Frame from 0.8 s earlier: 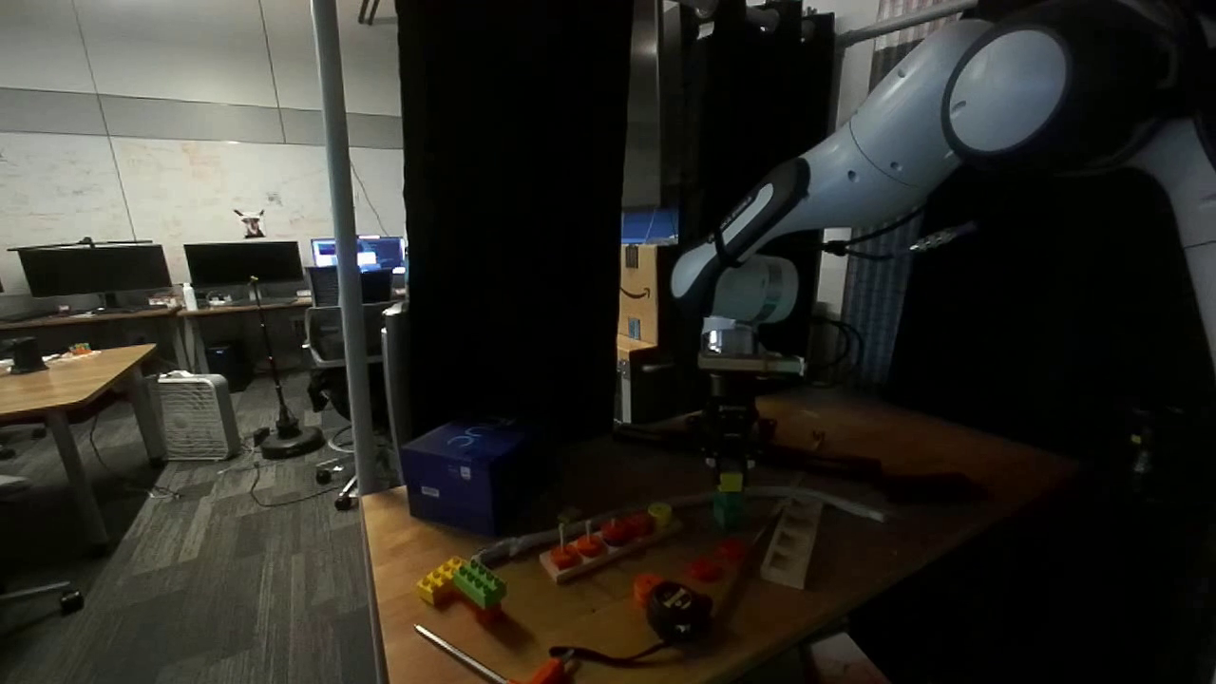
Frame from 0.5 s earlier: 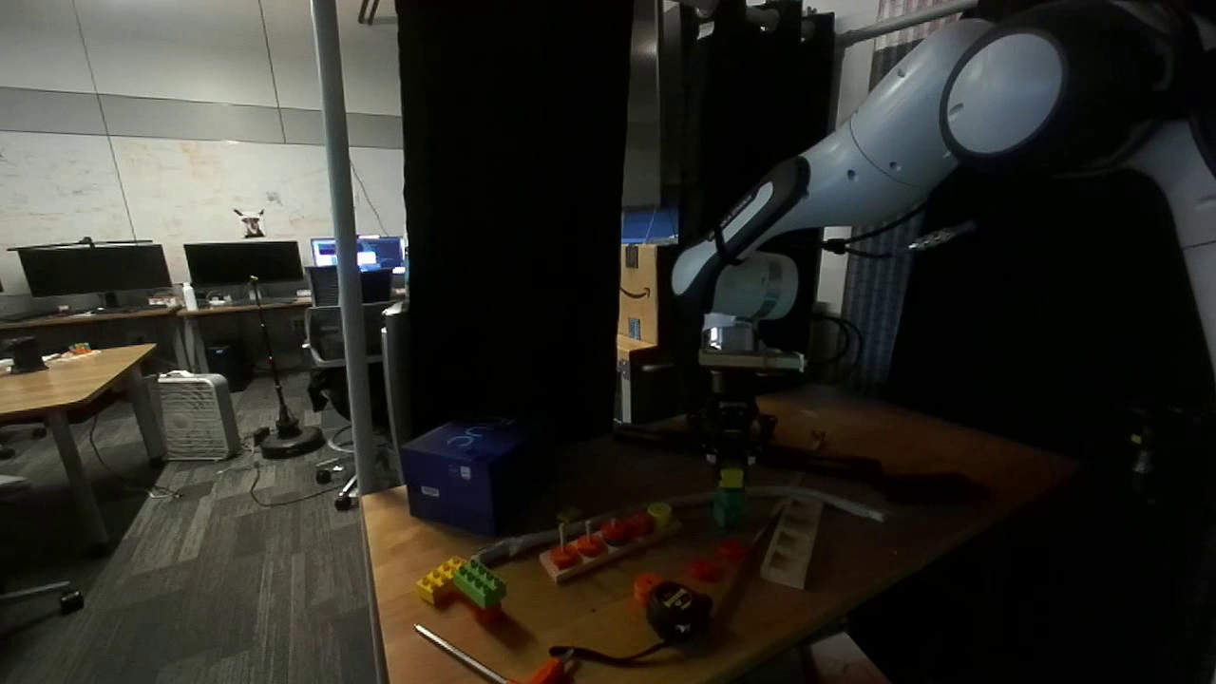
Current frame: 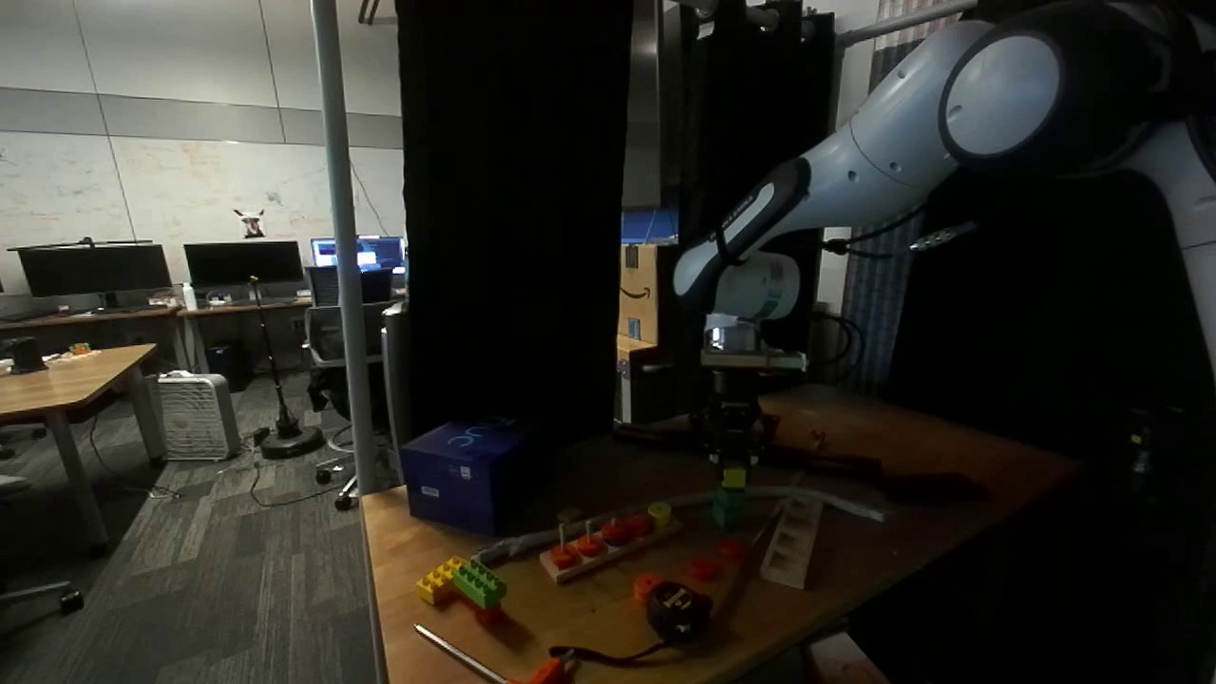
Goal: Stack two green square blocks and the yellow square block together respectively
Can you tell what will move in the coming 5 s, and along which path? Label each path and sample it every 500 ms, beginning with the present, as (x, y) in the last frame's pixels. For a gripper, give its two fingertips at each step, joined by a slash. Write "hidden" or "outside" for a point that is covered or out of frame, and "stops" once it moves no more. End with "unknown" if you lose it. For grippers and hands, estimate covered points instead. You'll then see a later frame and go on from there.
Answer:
black robot gripper: (720, 481)/(749, 481) (722, 486)/(749, 486) (718, 486)/(750, 487) (707, 485)/(761, 488) (697, 480)/(772, 484) (698, 478)/(774, 482) (699, 476)/(777, 479) (701, 475)/(779, 479) (704, 474)/(781, 478) (703, 468)/(781, 472) (712, 442)/(790, 444)

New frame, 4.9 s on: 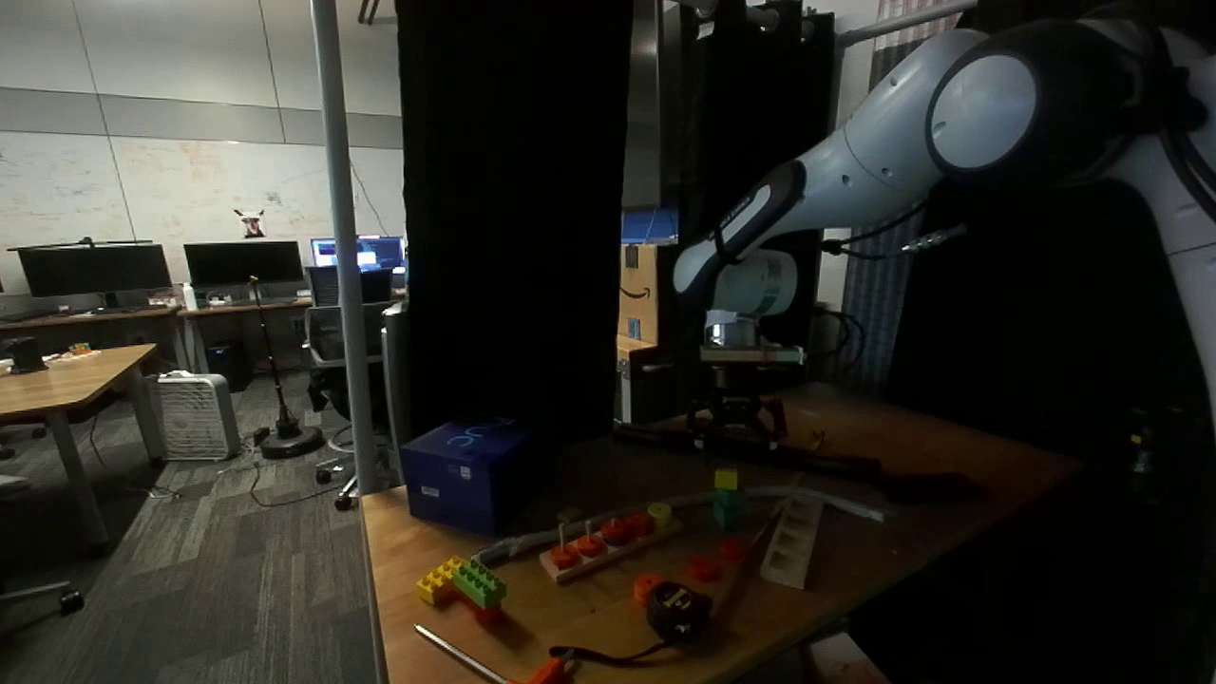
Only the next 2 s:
black robot gripper: (697, 456)/(777, 460) (752, 403)/(827, 399) (806, 350)/(876, 338) (866, 297)/(932, 281) (950, 245)/(1011, 239)

